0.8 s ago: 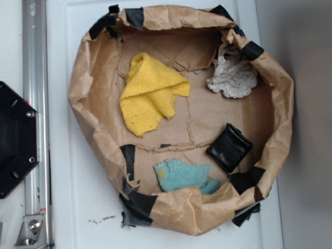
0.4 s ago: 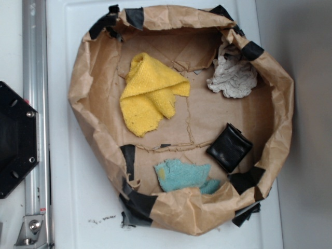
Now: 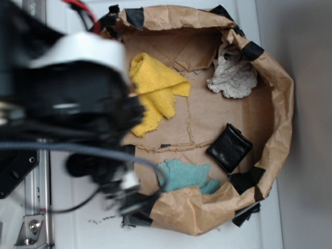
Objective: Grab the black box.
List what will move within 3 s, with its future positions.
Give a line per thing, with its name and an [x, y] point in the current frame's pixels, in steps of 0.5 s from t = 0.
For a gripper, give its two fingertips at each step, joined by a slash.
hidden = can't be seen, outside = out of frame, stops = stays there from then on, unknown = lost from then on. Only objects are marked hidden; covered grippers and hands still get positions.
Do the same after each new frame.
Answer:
robot gripper: [134, 106]/[86, 125] [183, 98]/[141, 120] [226, 92]/[187, 114] [242, 118]/[208, 144] [244, 137]/[220, 160] [219, 101]/[193, 120] [193, 26]/[167, 42]

